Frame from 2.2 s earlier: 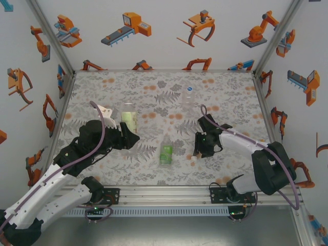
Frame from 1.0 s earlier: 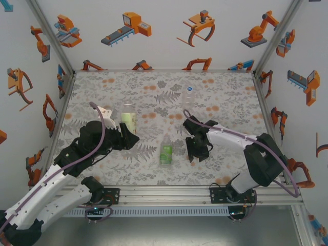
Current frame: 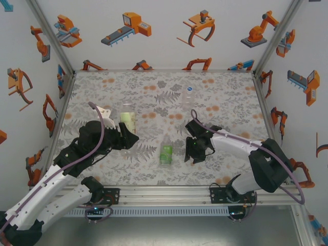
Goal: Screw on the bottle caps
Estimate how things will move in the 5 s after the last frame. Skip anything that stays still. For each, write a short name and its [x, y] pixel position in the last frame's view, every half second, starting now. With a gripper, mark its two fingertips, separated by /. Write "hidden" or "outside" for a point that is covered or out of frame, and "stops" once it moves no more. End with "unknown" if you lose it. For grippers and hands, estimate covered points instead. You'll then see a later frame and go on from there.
white bottle cap: [191, 159] [190, 156] [189, 154] [189, 153] [190, 154] [189, 156] [194, 152] stops
robot's right gripper: [186, 153]/[193, 154] [186, 149]/[193, 150] [184, 145]/[192, 145] [184, 145]/[192, 145] [185, 146]/[192, 146] [187, 147]/[189, 148] [194, 143]/[199, 146] [192, 143]/[198, 145] stops

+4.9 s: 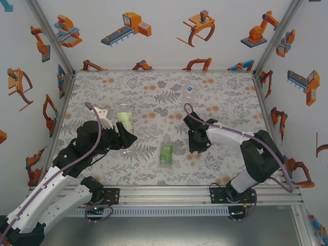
clear bottle with pale yellow-green label: [126, 128] [134, 130] [142, 137] [150, 144] [158, 151] stops
white bottle cap: [195, 152] [190, 142] [186, 143] [182, 144] [178, 146] [178, 146] [179, 146] stops
robot's left gripper: [124, 128]/[133, 128] [132, 129]/[140, 131] [146, 136]/[150, 145] [153, 148]/[154, 160] [155, 147]/[155, 160] [156, 148]/[155, 161] [156, 148]/[155, 161] [158, 145]/[157, 159] stops
robot's right gripper: [191, 144]/[197, 144] [187, 134]/[193, 133] [175, 123]/[178, 119] [177, 139]/[176, 131] [178, 146]/[177, 138] [179, 148]/[178, 140] [181, 150]/[179, 141] [183, 147]/[181, 138] [185, 147]/[183, 138] [184, 147]/[183, 138] [183, 149]/[181, 140]

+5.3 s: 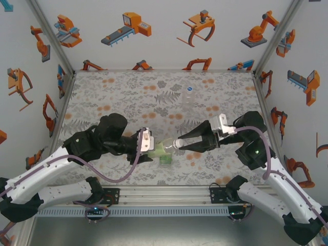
clear bottle with pale yellow-green label: [158, 149] [158, 137] [158, 137] [158, 137] [159, 140] [159, 144] stops
white bottle cap: [179, 143] [178, 127] [178, 126] [178, 127] [179, 131] [179, 136] [178, 137] [177, 138] [176, 138] [177, 136] [179, 137]
robot's left gripper: [158, 144]/[158, 158] [158, 131]/[161, 144] [158, 129]/[162, 142] [159, 131]/[162, 144] [160, 135]/[162, 148] [162, 142]/[162, 156] [163, 145]/[162, 158] [163, 145]/[162, 159] [159, 138]/[160, 151] [159, 138]/[161, 151] [163, 140]/[164, 154]
robot's right gripper: [183, 145]/[181, 135] [184, 116]/[186, 114] [184, 112]/[187, 116] [182, 114]/[187, 119] [182, 112]/[191, 116] [184, 138]/[186, 122] [181, 147]/[179, 134] [179, 143]/[178, 135] [179, 123]/[182, 123] [181, 123]/[185, 127] [179, 129]/[184, 120]

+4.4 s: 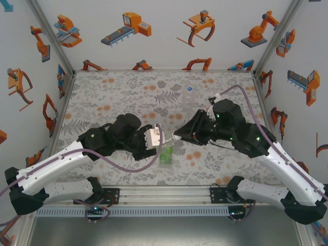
clear bottle with pale yellow-green label: [158, 143] [159, 144] [160, 150] [159, 152] [159, 152] [159, 146] [159, 143] [160, 144] [160, 148] [160, 152] [160, 152]
white bottle cap: [176, 136] [179, 136] [181, 141] [180, 144] [180, 143] [180, 138] [180, 136] [181, 137] [181, 141] [181, 146] [181, 146]
robot's left gripper: [158, 139]/[160, 152] [162, 139]/[163, 152] [164, 144]/[164, 157] [163, 146]/[163, 159] [163, 146]/[163, 159] [161, 140]/[162, 153] [160, 139]/[162, 152] [162, 140]/[163, 153] [162, 144]/[162, 157] [163, 147]/[162, 160] [163, 146]/[162, 160]
robot's right gripper: [180, 124]/[184, 128] [179, 123]/[186, 118] [181, 149]/[179, 134] [179, 148]/[176, 137] [177, 146]/[176, 137] [179, 125]/[183, 124] [182, 123]/[186, 128] [191, 116]/[198, 118] [187, 137]/[190, 125] [179, 148]/[177, 135] [179, 149]/[177, 138]

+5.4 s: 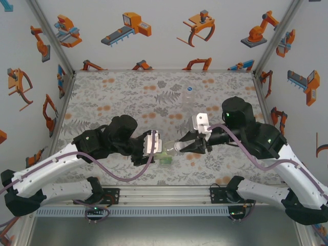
clear bottle with pale yellow-green label: [158, 152] [158, 146] [158, 145] [160, 147] [160, 151] [160, 151] [159, 149] [158, 144] [159, 145] [159, 147] [158, 148]
white bottle cap: [179, 147] [177, 141] [177, 140] [179, 142] [180, 146] [180, 146] [178, 145] [177, 139] [179, 140] [180, 142] [180, 143]
robot's left gripper: [162, 147]/[161, 160] [159, 141]/[160, 154] [159, 140]/[161, 153] [162, 142]/[162, 156] [163, 146]/[162, 159] [163, 147]/[162, 160] [162, 147]/[161, 160] [159, 140]/[160, 153] [162, 140]/[162, 153] [162, 143]/[162, 157] [162, 143]/[161, 157]
robot's right gripper: [178, 147]/[177, 138] [179, 127]/[182, 127] [181, 123]/[185, 129] [178, 128]/[183, 120] [180, 151]/[178, 136] [178, 150]/[177, 138] [176, 145]/[177, 137] [182, 126]/[185, 129] [180, 120]/[186, 122] [178, 142]/[179, 128] [180, 151]/[178, 138]

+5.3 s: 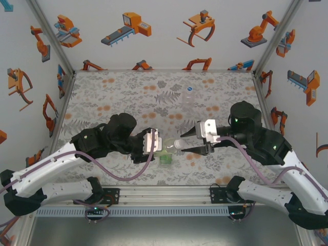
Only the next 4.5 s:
white bottle cap: [179, 144] [178, 143] [177, 140] [175, 136] [175, 139] [176, 142] [176, 144] [176, 144] [175, 142] [174, 137]
robot's right gripper: [180, 149]/[179, 136] [178, 148]/[177, 138] [174, 137]/[176, 129] [178, 122]/[183, 125] [175, 117]/[184, 117] [175, 138]/[177, 124] [176, 151]/[173, 137] [173, 148]/[172, 138] [171, 139]/[172, 131] [178, 125]/[182, 127]

